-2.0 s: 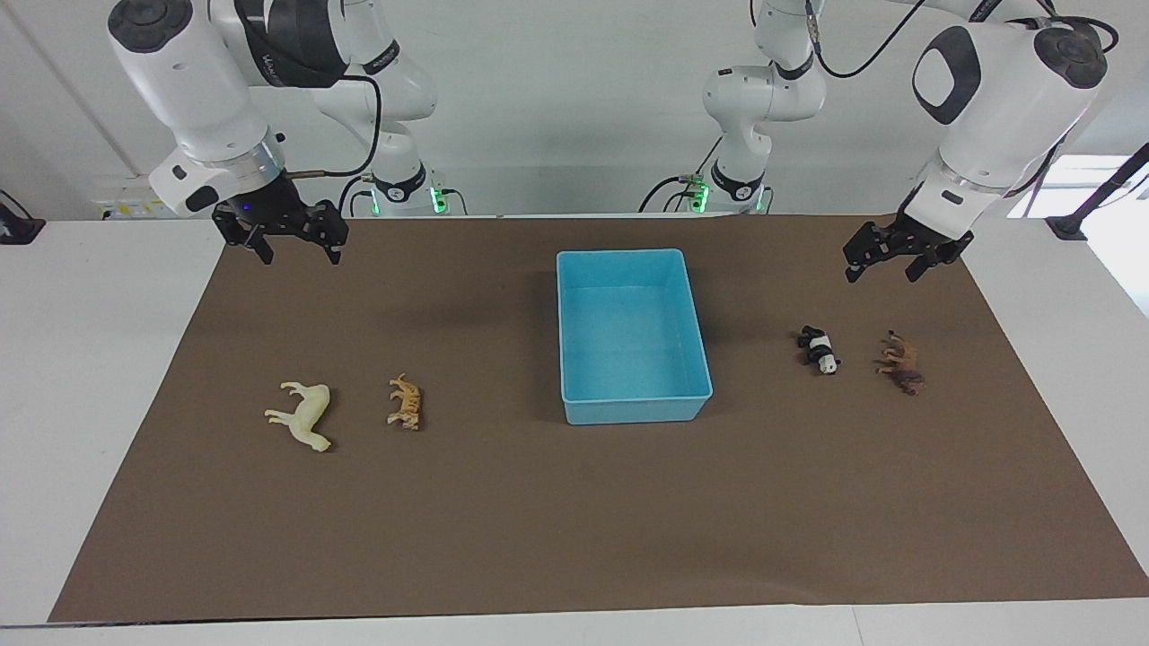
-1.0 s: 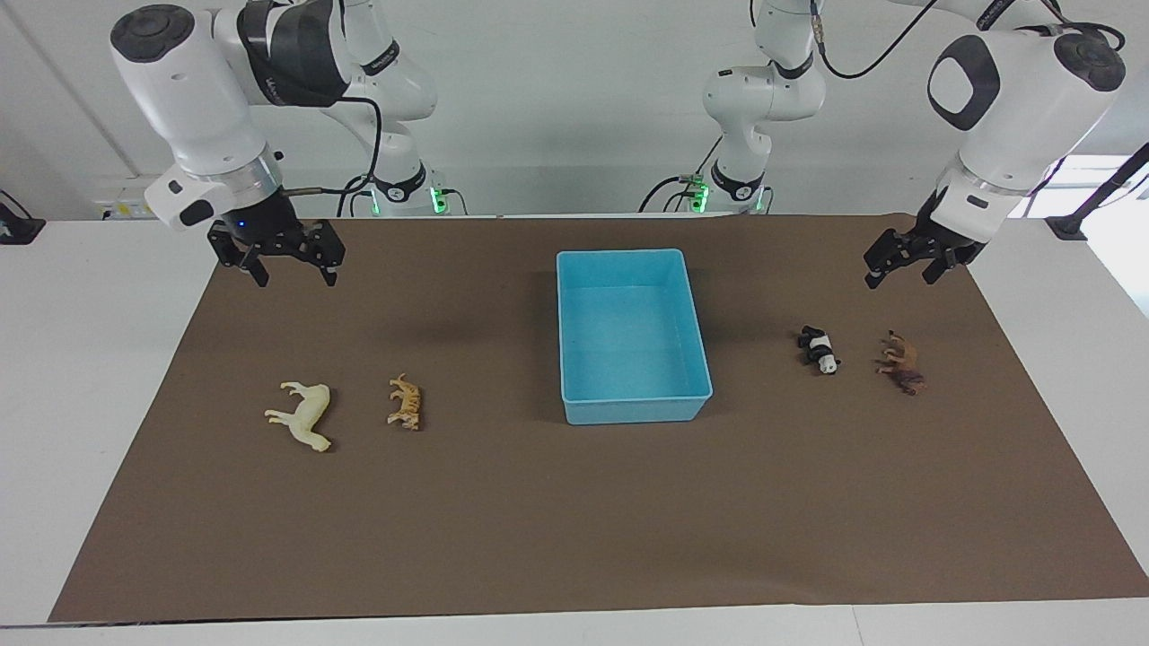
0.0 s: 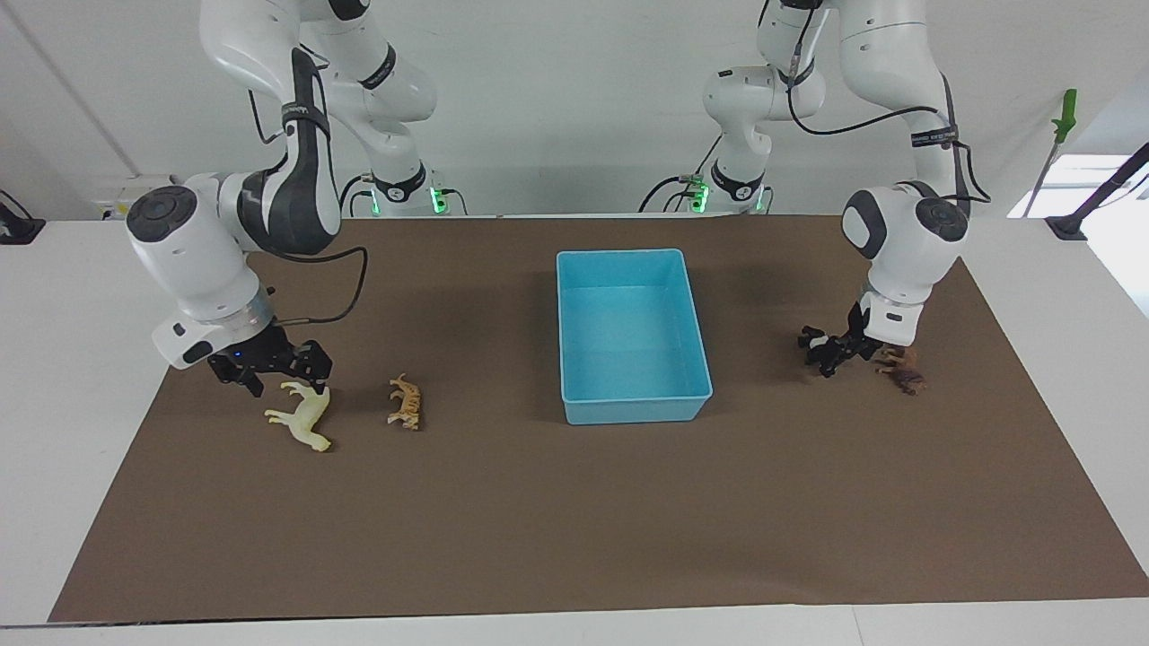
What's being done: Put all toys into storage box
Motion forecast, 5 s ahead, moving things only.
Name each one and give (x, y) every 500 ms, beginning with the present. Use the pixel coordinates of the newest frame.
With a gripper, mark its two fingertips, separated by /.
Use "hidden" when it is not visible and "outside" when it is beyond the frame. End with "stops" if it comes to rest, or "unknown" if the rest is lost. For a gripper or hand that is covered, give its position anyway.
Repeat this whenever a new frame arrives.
cream toy horse: (305, 415) (305, 415) (305, 415) (305, 415) (305, 415) (295, 420) (289, 429) (373, 409) (517, 361) (608, 336) (601, 350)
toy panda: (819, 350) (819, 350) (823, 348) (791, 342) (694, 346) (651, 363) (648, 364) (648, 364) (648, 364) (656, 363) (668, 361)
robot's left gripper: (827, 375)/(863, 358) (823, 375)/(848, 363) (831, 369)/(844, 363) (806, 363)/(819, 355) (680, 371)/(693, 362) (650, 358)/(683, 339) (812, 359)/(854, 338) (916, 371)/(954, 352) (905, 381)/(941, 362) (904, 386)/(943, 370) (907, 390)/(931, 381)
robot's right gripper: (261, 394)/(318, 392) (282, 388)/(333, 393) (294, 375)/(340, 386) (290, 374)/(334, 387) (281, 392)/(326, 404) (286, 398)/(320, 408) (280, 414)/(302, 419) (362, 393)/(387, 395) (548, 336)/(573, 333) (592, 305)/(636, 301) (442, 366)/(502, 360)

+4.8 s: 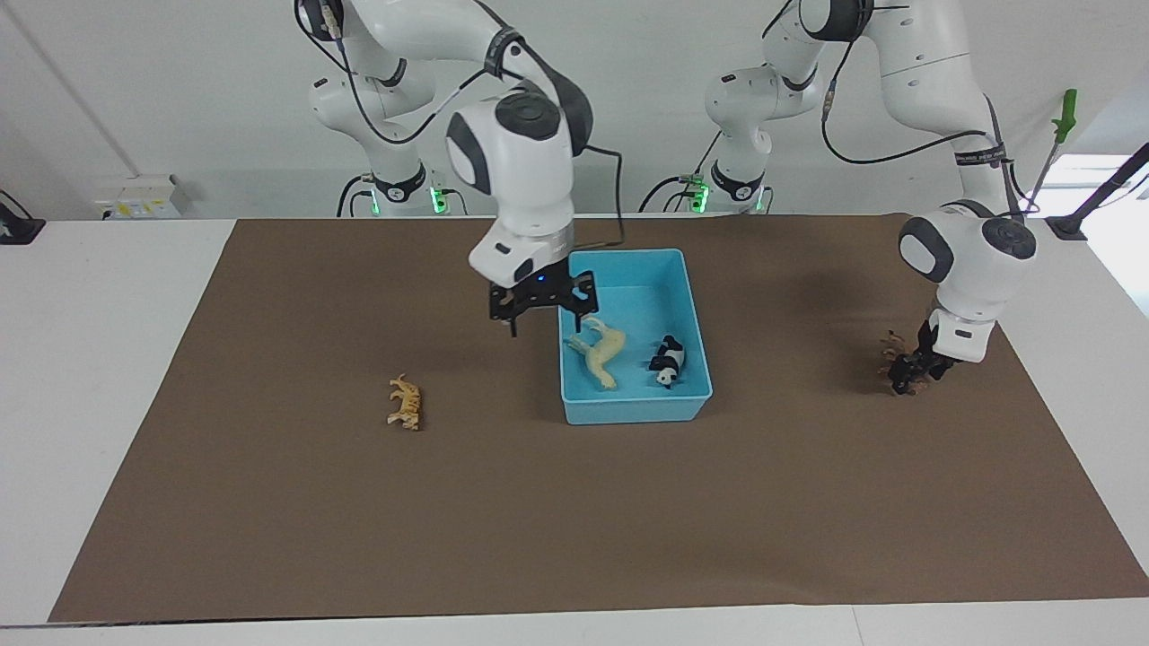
orange toy tiger: (406, 402) (406, 402) (406, 402) (406, 402) (406, 406) (420, 401) (510, 355) (602, 332) (650, 329) stops
brown toy lion: (901, 362) (903, 361) (878, 358) (706, 347) (655, 356) (634, 362) stops
robot's left gripper: (904, 390)/(937, 377) (910, 390)/(927, 383) (887, 395)/(901, 384) (718, 387)/(730, 373) (664, 373)/(685, 355) (781, 337)/(815, 309) (883, 263)/(927, 249) (878, 261)/(926, 251) (882, 257)/(931, 248) stops
robot's right gripper: (513, 333)/(571, 330) (368, 405)/(426, 401) (375, 414)/(428, 411) (377, 410)/(427, 407) (389, 412)/(422, 410) (391, 413)/(409, 412) (538, 336)/(558, 334) (585, 294)/(619, 292) (451, 282)/(512, 283) (264, 282)/(331, 281) (255, 282)/(319, 281)

